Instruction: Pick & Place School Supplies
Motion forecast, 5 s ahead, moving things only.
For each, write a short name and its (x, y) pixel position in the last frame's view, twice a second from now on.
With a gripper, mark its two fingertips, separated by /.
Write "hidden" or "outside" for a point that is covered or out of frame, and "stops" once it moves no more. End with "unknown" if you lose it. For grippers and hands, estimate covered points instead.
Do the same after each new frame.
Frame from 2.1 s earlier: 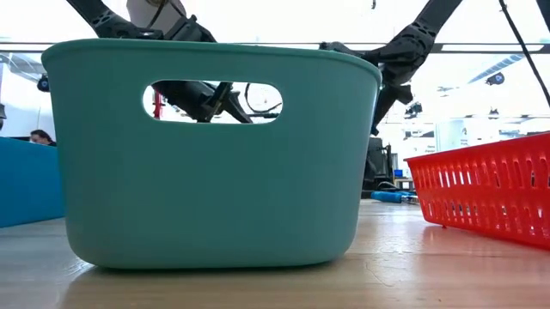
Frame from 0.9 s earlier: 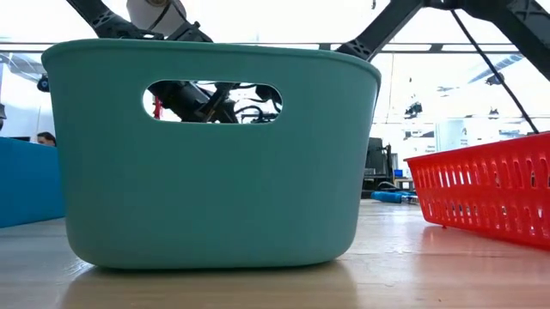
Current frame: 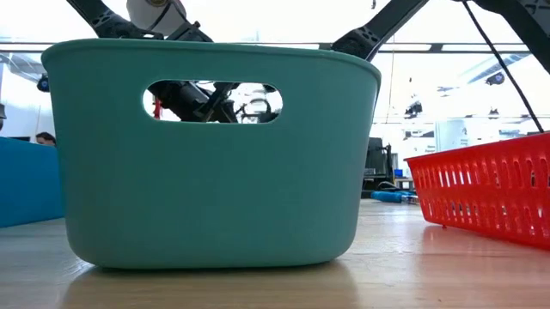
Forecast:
left gripper: (232, 170)/(249, 153) (241, 129)/(249, 116) (236, 91)/(238, 74) (236, 90)/(238, 69) (241, 104)/(245, 85) (244, 116)/(250, 102) (241, 120)/(247, 107) (239, 122)/(245, 110) (239, 122)/(245, 110) (238, 124)/(245, 113) (223, 140)/(233, 129)
right gripper: (279, 196)/(268, 189) (279, 142)/(266, 129) (294, 142)/(284, 129) (308, 142)/(298, 129) (309, 143)/(299, 130) (298, 152)/(289, 139) (286, 165)/(278, 152) (284, 167)/(275, 154) (282, 171)/(274, 159) (276, 192)/(268, 182) (272, 196)/(263, 187)

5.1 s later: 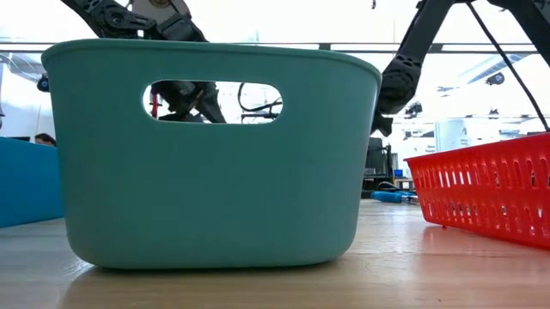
left gripper: (219, 144)/(230, 133) (219, 168)/(234, 158) (220, 172)/(234, 161) (223, 191)/(236, 183) (219, 197)/(232, 191) (207, 199)/(221, 193) (194, 200)/(211, 195) (186, 201)/(202, 196) (181, 202)/(195, 197) stops
right gripper: (271, 196)/(262, 187) (262, 196)/(253, 187) (262, 196)/(253, 187) (262, 196)/(253, 187) (262, 196)/(253, 187) (262, 196)/(253, 187) (262, 196)/(253, 187) (262, 196)/(253, 187) (262, 196)/(253, 187) (274, 181)/(265, 171) (288, 162)/(279, 152)

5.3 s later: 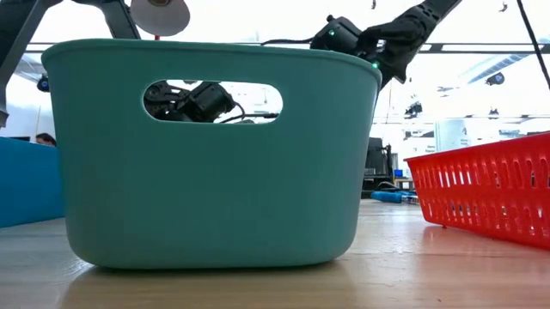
yellow and green box: hidden hidden hidden hidden (261, 102) hidden (211, 45) (171, 31) (93, 31) (19, 76) (15, 129)
left gripper: (182, 202)/(193, 197) (182, 202)/(193, 197) (184, 202)/(194, 197) (218, 191)/(227, 185) (258, 127)/(259, 113) (233, 81)/(236, 69) (209, 56)/(211, 45) (166, 36)/(170, 24) (137, 24)/(143, 11) outside outside
right gripper: (297, 150)/(288, 140) (301, 133)/(292, 123) (299, 112)/(290, 99) (301, 112)/(292, 99) (306, 115)/(298, 102) (309, 118)/(300, 105) (309, 121)/(301, 108) (310, 124)/(302, 111) (312, 126)/(303, 113) stops

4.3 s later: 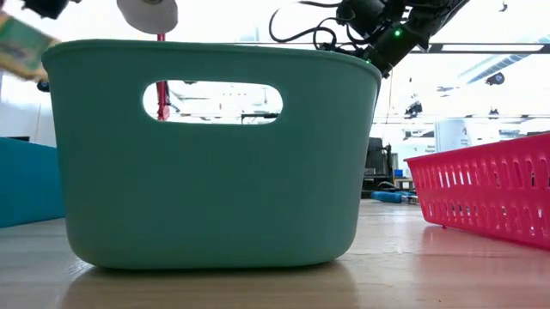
yellow and green box: (19, 47) (19, 118) (9, 144) (7, 148) (4, 161) hidden hidden hidden hidden hidden hidden
left gripper: outside outside outside outside outside outside outside (153, 33)/(163, 16) (184, 83)/(195, 72) (209, 128)/(221, 120) (212, 154)/(229, 142)
right gripper: (313, 126)/(304, 113) (314, 127)/(305, 114) (314, 127)/(305, 114) (314, 127)/(305, 114) (314, 127)/(305, 114) (314, 127)/(305, 114) (305, 119)/(296, 106) (297, 112)/(288, 99) (275, 133)/(266, 120) (260, 152)/(251, 139) (274, 157)/(266, 144)

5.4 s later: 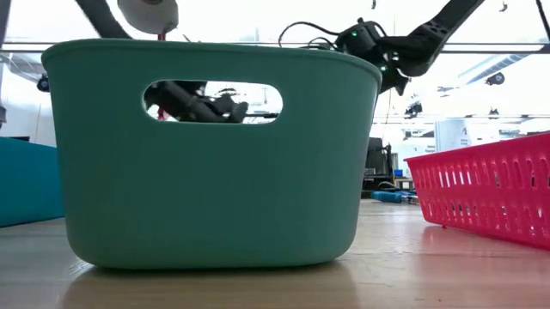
left gripper: (219, 178)/(236, 170) (202, 197)/(219, 191) (198, 195)/(216, 188) (218, 181)/(239, 172) (228, 162)/(255, 155) (234, 136)/(256, 130) (224, 131)/(237, 122) (204, 160)/(223, 150) (186, 181)/(208, 173) (184, 196)/(205, 187) (203, 196)/(223, 188)
right gripper: (305, 150)/(297, 137) (318, 146)/(309, 133) (318, 146)/(309, 133) (318, 146)/(309, 133) (318, 148)/(309, 135) (315, 152)/(306, 139) (304, 161)/(296, 148) (291, 177)/(283, 165) (284, 193)/(275, 183) (284, 196)/(275, 188) (284, 198)/(275, 190)

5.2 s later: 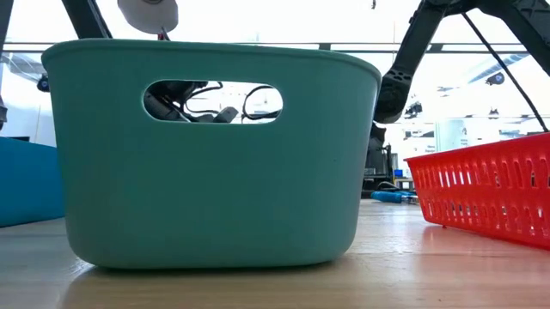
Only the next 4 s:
left gripper: (211, 196)/(230, 188) (211, 196)/(230, 188) (211, 196)/(230, 188) (203, 199)/(223, 192) (196, 202)/(216, 196) (200, 201)/(218, 195) (211, 197)/(227, 190) (218, 194)/(233, 187) (212, 200)/(227, 193)

